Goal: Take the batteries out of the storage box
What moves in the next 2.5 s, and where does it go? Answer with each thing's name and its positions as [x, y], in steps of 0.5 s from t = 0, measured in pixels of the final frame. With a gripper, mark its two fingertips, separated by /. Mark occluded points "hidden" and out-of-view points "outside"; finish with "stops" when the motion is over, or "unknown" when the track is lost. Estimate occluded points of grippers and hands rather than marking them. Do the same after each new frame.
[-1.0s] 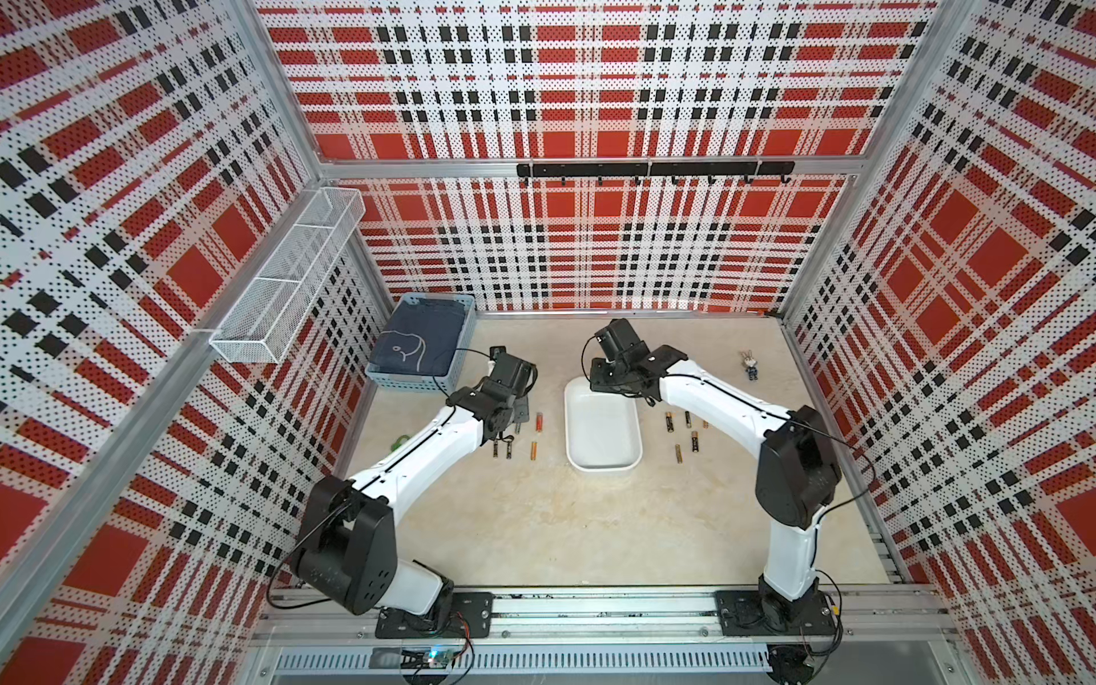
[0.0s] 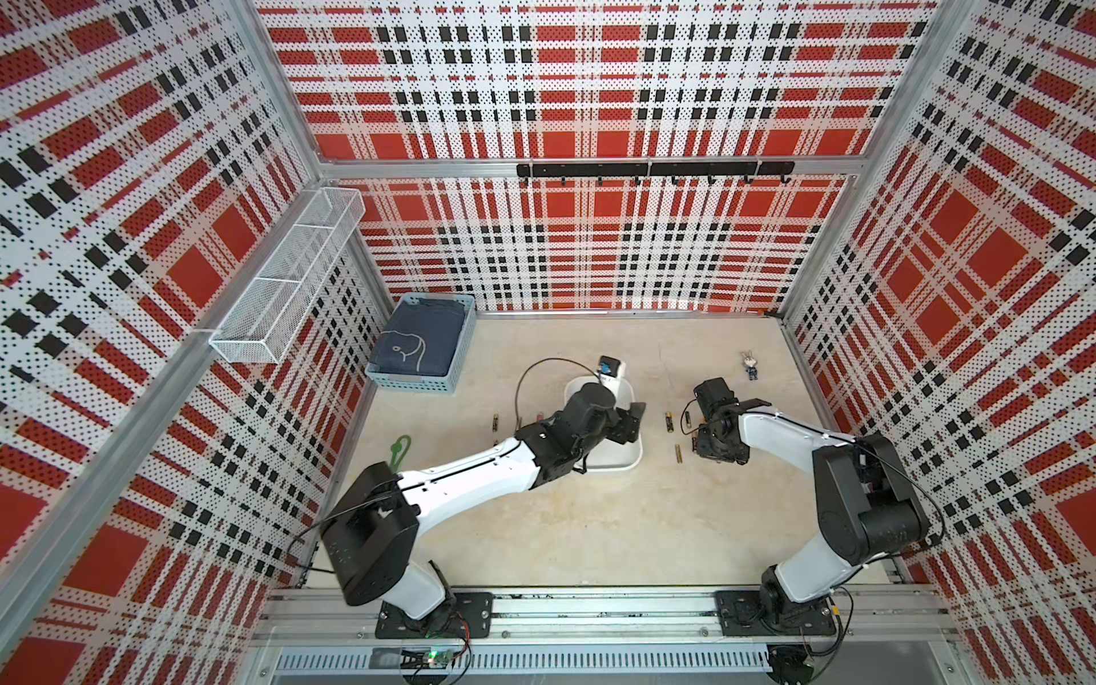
robot's left gripper: [609, 395]/[643, 405] [430, 413]/[464, 393] [389, 440]/[428, 414] [402, 429]/[447, 413] [414, 397]/[458, 386] [419, 401]/[462, 391]
robot's right gripper: [718, 451]/[722, 452] [710, 445]/[724, 448] [725, 399]/[771, 412] [735, 406]/[779, 416] [713, 399]/[755, 400] [714, 398]/[756, 398]

